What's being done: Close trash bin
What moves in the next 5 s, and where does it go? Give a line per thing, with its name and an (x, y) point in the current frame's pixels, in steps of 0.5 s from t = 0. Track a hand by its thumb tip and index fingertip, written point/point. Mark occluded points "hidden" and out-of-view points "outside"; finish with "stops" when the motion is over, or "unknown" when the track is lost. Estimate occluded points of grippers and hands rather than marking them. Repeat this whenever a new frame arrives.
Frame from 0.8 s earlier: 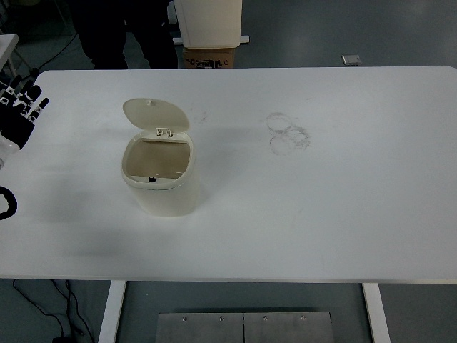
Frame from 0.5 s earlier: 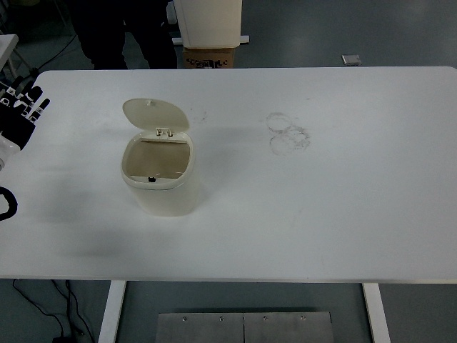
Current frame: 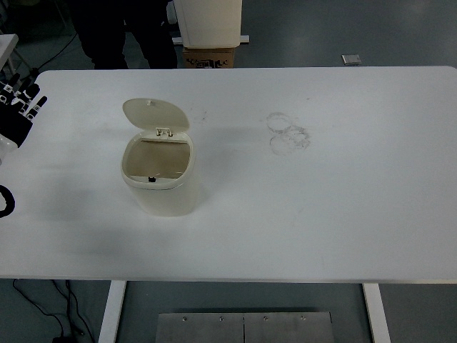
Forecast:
cream trash bin lid: (156, 116) (156, 116) (156, 116) (156, 116) (156, 116) (156, 116) (156, 116) (156, 120) (157, 129) (158, 148) (158, 155)
black and white robot hand: (36, 86)/(18, 74) (42, 81)/(24, 69) (57, 71)/(40, 56) (88, 62)/(76, 37) (130, 79)/(129, 39) (145, 107)/(168, 56) (147, 120)/(185, 66) (146, 138)/(188, 86) (145, 159)/(188, 111) (144, 188)/(189, 143) (142, 200)/(186, 156)

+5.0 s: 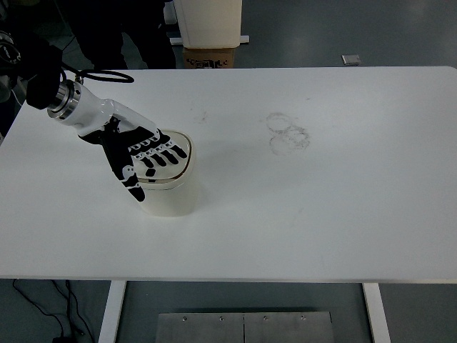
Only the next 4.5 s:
black and white robot hand: (142, 200)/(186, 156) (142, 200)/(186, 157) (143, 189)/(185, 146) (144, 135)/(177, 90) (127, 88)/(142, 40) (78, 56)/(74, 19) (35, 35)/(15, 11) (17, 55)/(3, 49) (30, 75)/(16, 68) (32, 81)/(17, 74)

